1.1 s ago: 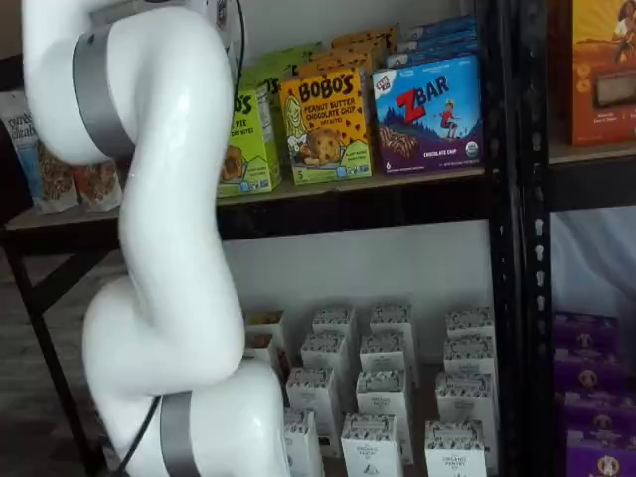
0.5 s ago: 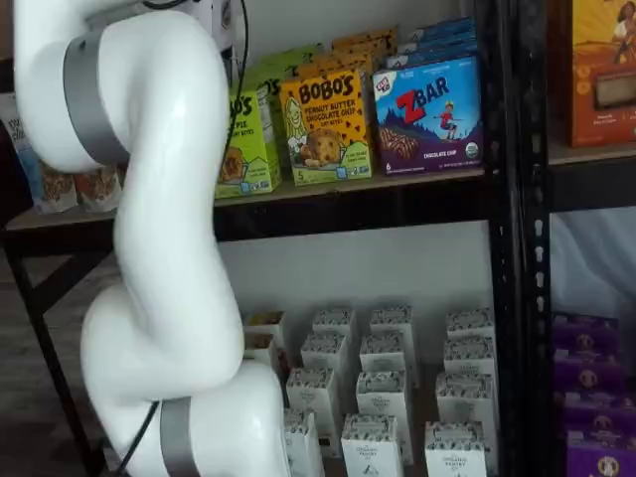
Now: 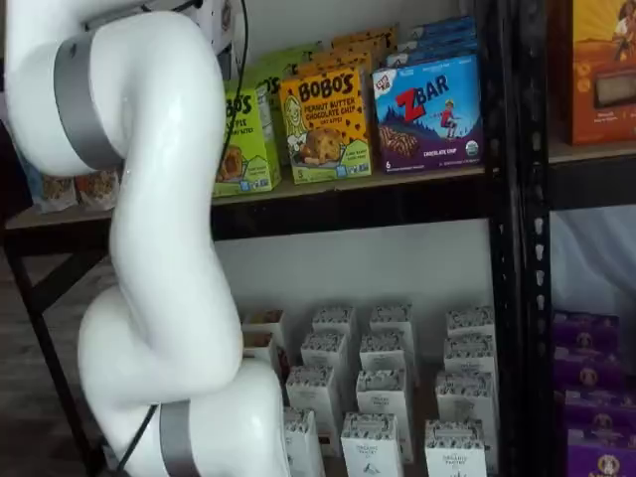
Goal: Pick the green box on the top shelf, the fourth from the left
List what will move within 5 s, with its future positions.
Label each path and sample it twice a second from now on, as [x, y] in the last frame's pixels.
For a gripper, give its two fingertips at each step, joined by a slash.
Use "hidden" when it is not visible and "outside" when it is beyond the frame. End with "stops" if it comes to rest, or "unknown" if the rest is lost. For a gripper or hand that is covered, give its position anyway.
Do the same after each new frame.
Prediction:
white gripper with black fingers: [201, 113]/[230, 104] [210, 107]/[237, 99] [219, 113]/[245, 106] [223, 121]/[248, 113] [225, 129]/[249, 121] [224, 138]/[248, 130] [224, 139]/[248, 131] [227, 138]/[246, 131] [230, 137]/[244, 131] stops

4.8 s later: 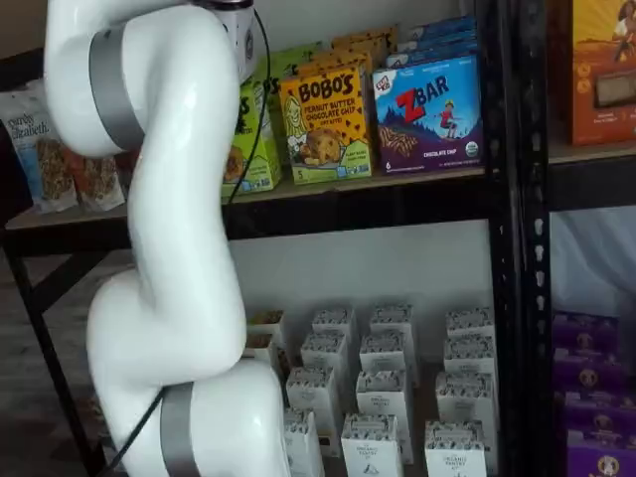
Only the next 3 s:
green Bobo's apple pie box: [237, 139] [237, 138] [231, 136] [223, 135] [218, 138] [218, 145] [225, 159]
white gripper with black fingers: [232, 135]/[243, 129] [231, 134]/[242, 128] [226, 131]/[239, 125] [220, 128]/[233, 122] [216, 131]/[230, 124] [216, 136]/[230, 129] [223, 150]/[237, 142]

